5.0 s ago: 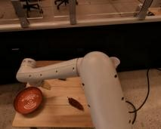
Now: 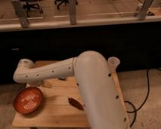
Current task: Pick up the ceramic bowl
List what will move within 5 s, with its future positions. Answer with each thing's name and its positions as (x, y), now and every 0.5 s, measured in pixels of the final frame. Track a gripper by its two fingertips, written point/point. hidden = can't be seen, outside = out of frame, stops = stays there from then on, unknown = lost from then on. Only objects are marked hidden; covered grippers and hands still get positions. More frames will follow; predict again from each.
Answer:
robot's right gripper: (51, 89)/(33, 89) (50, 88)/(33, 89) (50, 87)/(33, 88) (49, 86)/(32, 88) (49, 85)/(32, 87) (49, 84)/(32, 86) (48, 84)/(33, 85) (48, 83)/(34, 84) (50, 83)/(34, 84) stops

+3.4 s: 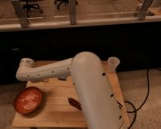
robot's right gripper: (48, 83)/(34, 84) (49, 83)/(34, 84) (51, 83)/(34, 84) (50, 84)/(34, 84) (50, 85)/(33, 85) (49, 86)/(32, 87) (49, 88)/(32, 89) (49, 90)/(32, 91) (47, 91)/(30, 93) (44, 92)/(31, 95) (38, 93)/(36, 94)

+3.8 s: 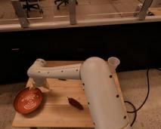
red ceramic bowl: (28, 100) (28, 100) (27, 100) (25, 94) (25, 93) (25, 92) (25, 91) (25, 89) (26, 88) (26, 87) (27, 86)
robot's right gripper: (48, 90)/(31, 92) (46, 92)/(30, 94) (41, 93)/(35, 94) (38, 93)/(37, 93) (38, 92)/(37, 92) (38, 91)/(37, 91) (38, 89)/(37, 90) (38, 88)/(37, 88) (39, 86)/(38, 86) (40, 86)/(39, 86) (40, 86)/(39, 86)

